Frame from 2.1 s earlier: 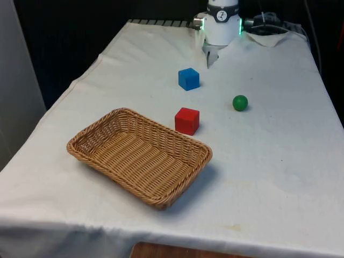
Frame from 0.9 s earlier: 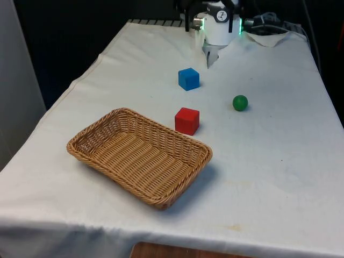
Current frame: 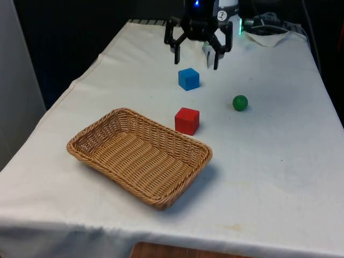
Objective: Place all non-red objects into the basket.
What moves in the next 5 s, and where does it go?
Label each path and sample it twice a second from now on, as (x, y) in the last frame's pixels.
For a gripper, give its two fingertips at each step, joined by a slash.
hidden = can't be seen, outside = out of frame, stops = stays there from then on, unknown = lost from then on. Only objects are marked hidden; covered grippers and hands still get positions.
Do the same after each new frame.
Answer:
black two-finger gripper: (176, 63)/(215, 69) (164, 80)/(200, 88) (163, 94)/(199, 102) (170, 103)/(205, 109) (175, 113)/(209, 119) (176, 118)/(209, 124) (175, 119)/(208, 125) (178, 111)/(210, 116) (189, 102)/(221, 106) (206, 98)/(239, 100) (223, 100)/(256, 102)

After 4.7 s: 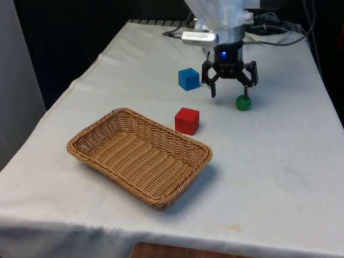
green ball: (243, 103) (247, 103) (255, 104) (260, 105) (261, 92) (259, 76) (249, 74) (237, 77) (224, 79) (207, 83) (187, 88)
black two-finger gripper: (213, 97)/(246, 98) (229, 102)/(262, 104) (245, 107)/(269, 111) (252, 111)/(269, 113) (251, 100)/(270, 100) (250, 84)/(270, 83) (240, 83)/(260, 82) (227, 86)/(248, 85) (214, 88)/(235, 88) (197, 92)/(217, 93) (178, 96)/(198, 98)

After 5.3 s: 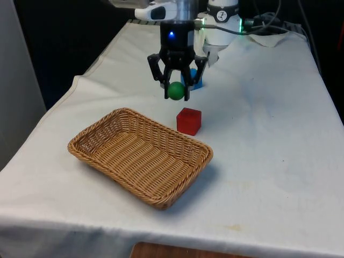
green ball: (176, 91) (161, 90) (152, 92) (145, 112) (134, 132) stops
black two-finger gripper: (167, 98)/(186, 101) (152, 97)/(171, 100) (142, 99)/(161, 103) (135, 119)/(154, 124) (123, 125)/(144, 131) (120, 118)/(147, 125) (118, 108)/(153, 115) (124, 98)/(161, 104) (127, 82)/(165, 85) (132, 69)/(171, 69) (142, 61)/(182, 58)

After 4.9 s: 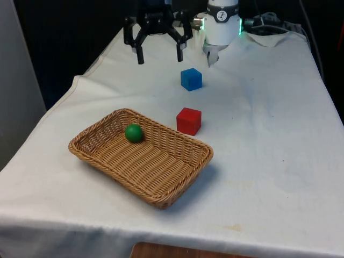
black two-finger gripper: (141, 63)/(180, 61) (149, 49)/(188, 45) (147, 41)/(185, 38) (145, 37)/(184, 36) (146, 34)/(184, 33) (148, 31)/(186, 31) (153, 31)/(189, 30) (158, 27)/(192, 27) (164, 33)/(195, 31) (172, 38)/(201, 34) (182, 45)/(210, 38)

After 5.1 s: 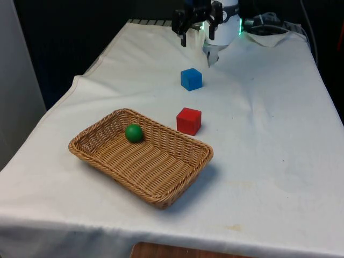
blue cube: (191, 80) (191, 80) (191, 80) (191, 80) (191, 80) (192, 78) (194, 71) (197, 65) (199, 60) (203, 58) (206, 55)
black two-finger gripper: (184, 46)/(212, 39) (187, 53)/(214, 47) (186, 64)/(213, 59) (183, 74)/(209, 70) (181, 83)/(206, 80) (185, 85)/(203, 83) (187, 79)/(205, 77) (190, 73)/(207, 71) (193, 69)/(210, 67) (196, 67)/(214, 64) (199, 65)/(218, 62)

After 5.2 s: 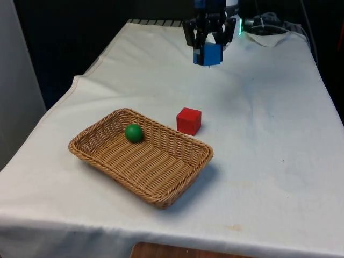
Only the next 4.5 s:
blue cube: (207, 54) (209, 60) (208, 71) (201, 77) (191, 81) (181, 89) (170, 99) (159, 116) (147, 133) (138, 158)
black two-finger gripper: (200, 64)/(220, 61) (201, 71)/(222, 67) (199, 82)/(222, 78) (191, 88)/(215, 84) (180, 92)/(205, 89) (168, 100)/(194, 99) (156, 110)/(184, 110) (145, 126)/(171, 128) (133, 142)/(159, 145) (124, 140)/(163, 146)

